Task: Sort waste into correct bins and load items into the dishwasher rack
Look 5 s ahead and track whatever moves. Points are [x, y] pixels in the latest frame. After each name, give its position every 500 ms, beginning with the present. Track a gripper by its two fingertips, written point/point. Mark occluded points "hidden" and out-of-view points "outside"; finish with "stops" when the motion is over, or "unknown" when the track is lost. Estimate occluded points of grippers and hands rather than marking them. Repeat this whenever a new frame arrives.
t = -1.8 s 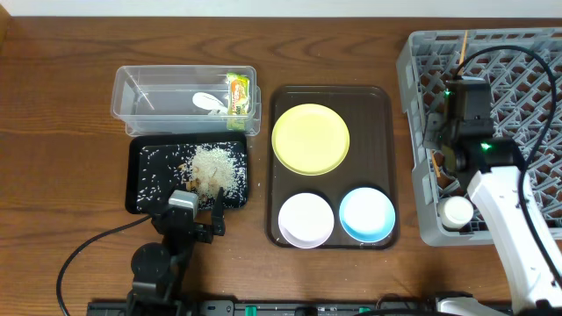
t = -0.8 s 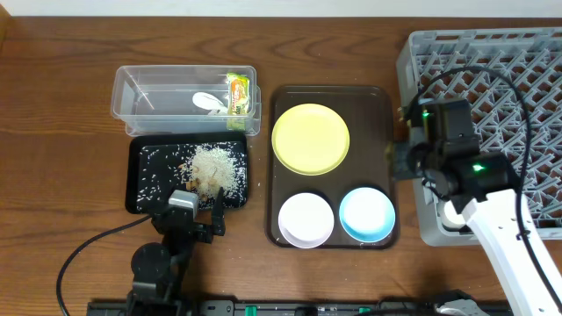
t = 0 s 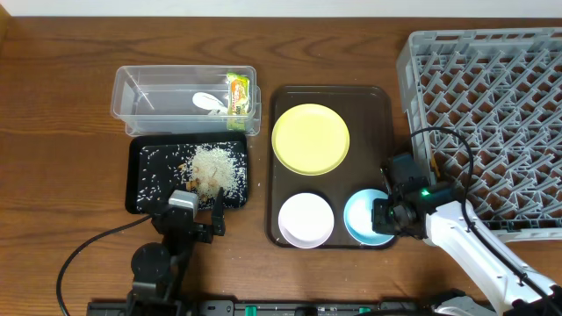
light blue bowl: [371, 217] [374, 219] [374, 219] [361, 208] [428, 149] [497, 132] [506, 143] [475, 155] [450, 166] [450, 169] [450, 170]
robot's right gripper: [383, 222]/[388, 223] [380, 205]/[396, 206] [392, 212]/[402, 213] [387, 210]/[387, 210] [456, 151]/[456, 151] [528, 143]/[528, 143] [511, 146]/[511, 146] [476, 155]/[480, 155] [422, 162]/[444, 162] [337, 187]/[358, 181] [332, 217]/[338, 215]

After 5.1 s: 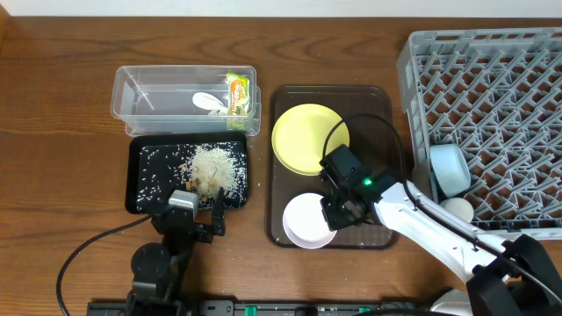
pale pink bowl: [310, 220] [354, 152] [492, 90] [487, 98] [456, 99] [443, 119] stops
yellow plate: [310, 140] [310, 140] [310, 140] [310, 140] [310, 140] [310, 140] [310, 140] [312, 142] [343, 124] [488, 76] [522, 97]
robot's right gripper: [335, 216]/[335, 216] [383, 151]/[383, 151] [511, 109]/[511, 109] [500, 105]/[500, 105] [462, 108]/[464, 108] [415, 106]/[436, 104] [329, 157]/[345, 157] [340, 163]/[344, 164] [389, 126]/[389, 126] [537, 99]/[537, 99] [552, 103]/[552, 103]

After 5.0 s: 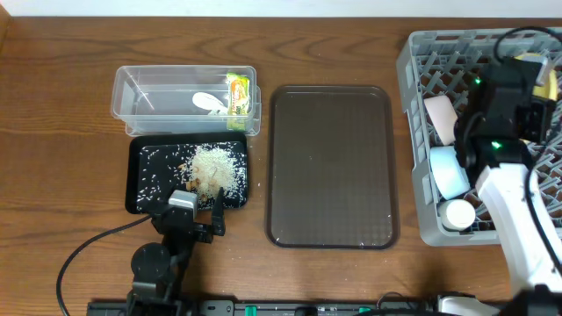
yellow plate: [522, 97] [498, 104] [493, 108] stops
robot's right gripper: [552, 103]/[552, 103] [506, 105]/[543, 105] [393, 138]/[448, 127] [369, 205]/[412, 176] [413, 201]/[469, 181] [411, 201]/[462, 193] [397, 184]/[443, 176] stops

